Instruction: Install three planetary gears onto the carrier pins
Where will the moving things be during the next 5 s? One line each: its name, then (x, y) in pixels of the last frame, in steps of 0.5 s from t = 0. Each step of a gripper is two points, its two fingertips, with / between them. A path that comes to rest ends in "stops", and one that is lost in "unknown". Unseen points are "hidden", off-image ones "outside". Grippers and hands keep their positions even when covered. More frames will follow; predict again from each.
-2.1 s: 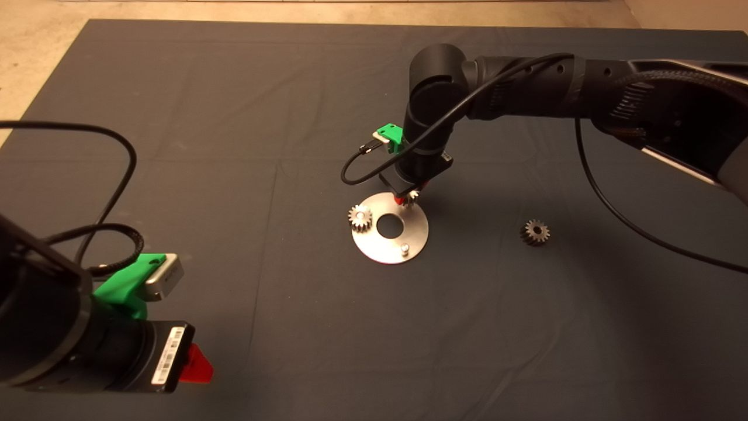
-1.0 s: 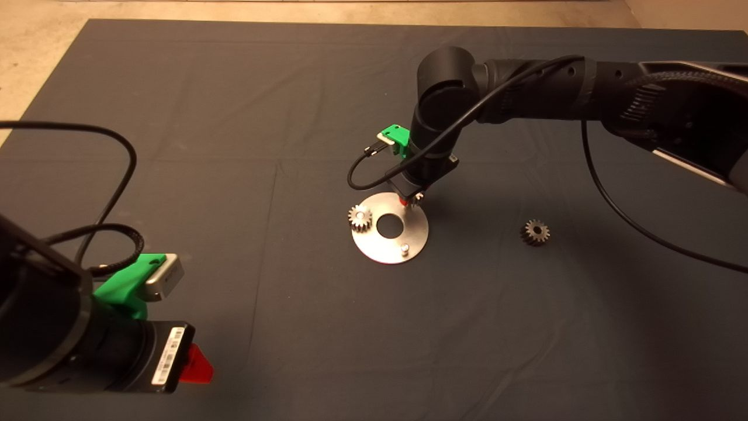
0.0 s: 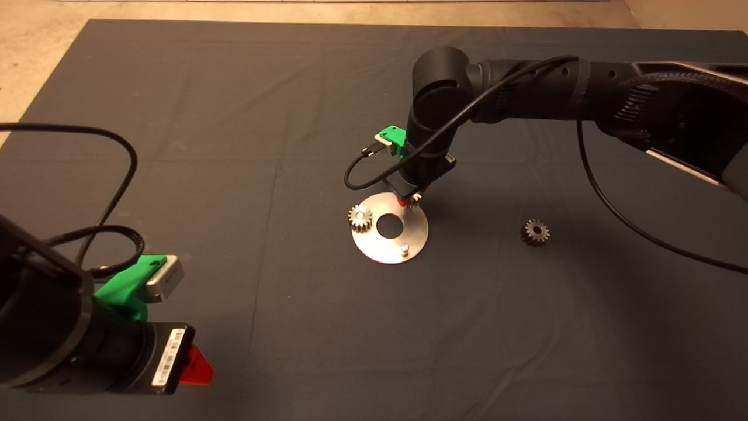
robot's right gripper: (404, 200)/(419, 191) (403, 200)/(418, 190) (403, 199)/(418, 190) (403, 200)/(419, 189) (401, 204)/(419, 192) (405, 197)/(429, 180) (484, 187)/(514, 170) (520, 206)/(557, 189) (538, 211)/(578, 195) (543, 227)/(583, 212) (541, 240)/(580, 225)

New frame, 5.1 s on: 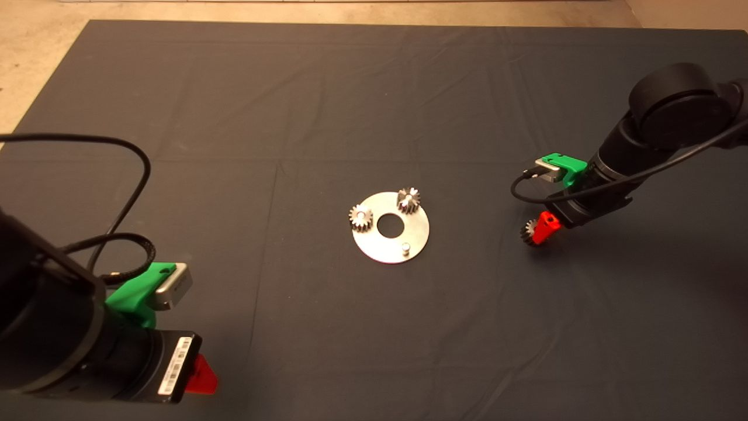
robot's left gripper: (140, 391)/(205, 389) (145, 390)/(209, 390) (148, 390)/(212, 391) (148, 395)/(212, 395) (148, 400)/(213, 400) stops
robot's right gripper: (540, 241)/(579, 226) (539, 247)/(577, 232) (539, 247)/(576, 231) (538, 243)/(575, 226) (538, 244)/(572, 229) (536, 243)/(568, 228) (533, 239)/(561, 226) (533, 243)/(560, 231) (535, 246)/(558, 236) stops

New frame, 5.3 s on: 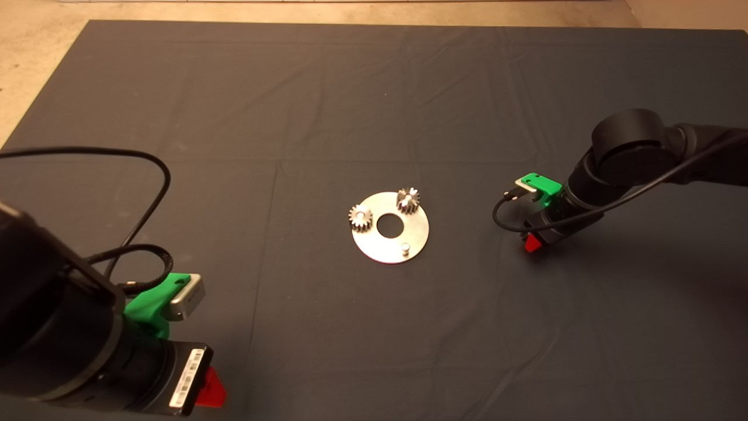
small steel gear: (533, 232) (533, 231) (533, 230) (534, 231) (535, 231) (536, 232) (536, 232) (536, 223) (527, 202) (457, 197) (416, 200)
robot's right gripper: (532, 248)/(552, 238) (531, 245)/(551, 235) (525, 238)/(544, 228) (525, 235)/(542, 226) (532, 237)/(549, 228) (533, 238)/(551, 228) (534, 237)/(550, 228) (534, 237)/(550, 229) (516, 205)/(531, 196) (453, 199)/(468, 190) (411, 206)/(426, 194)

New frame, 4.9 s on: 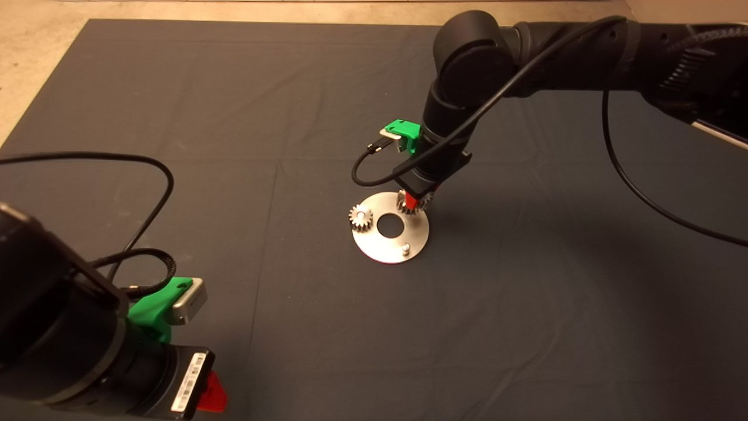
small steel gear: (418, 199) (403, 208) (397, 217) (396, 231) (396, 229) (397, 225) (397, 229) (397, 233) (399, 236) (399, 243) (400, 243)
robot's right gripper: (413, 206)/(428, 195) (395, 216)/(410, 204) (390, 227)/(404, 213) (391, 238)/(402, 222) (395, 238)/(402, 220) (397, 229)/(404, 211) (396, 235)/(401, 216) (396, 238)/(400, 219) (397, 242)/(400, 223) (398, 247)/(399, 228) (401, 248)/(402, 229)

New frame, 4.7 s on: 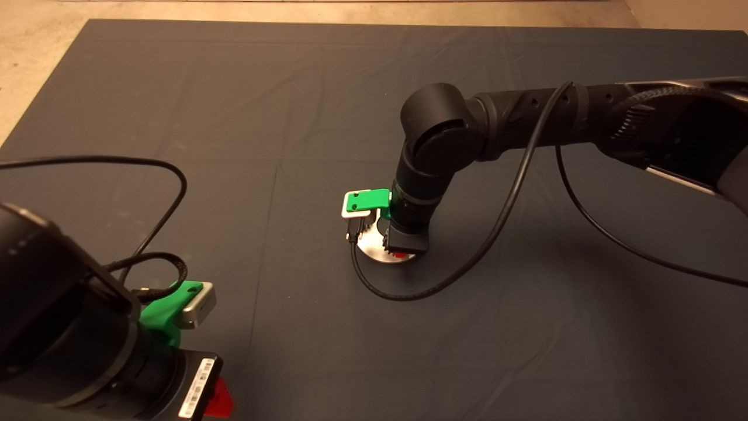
small steel gear: (399, 246) (400, 242) (402, 238) (402, 236) (402, 234) (402, 235) (402, 236) (403, 235) (406, 234) (412, 215) (407, 224)
robot's right gripper: (398, 251)/(399, 232) (403, 246)/(404, 228) (403, 246)/(404, 227) (403, 245)/(403, 226) (403, 241)/(402, 222) (403, 245)/(402, 226) (403, 242)/(404, 224) (403, 241)/(405, 223) (406, 238)/(411, 221) (410, 220)/(418, 204) (406, 232)/(418, 217)

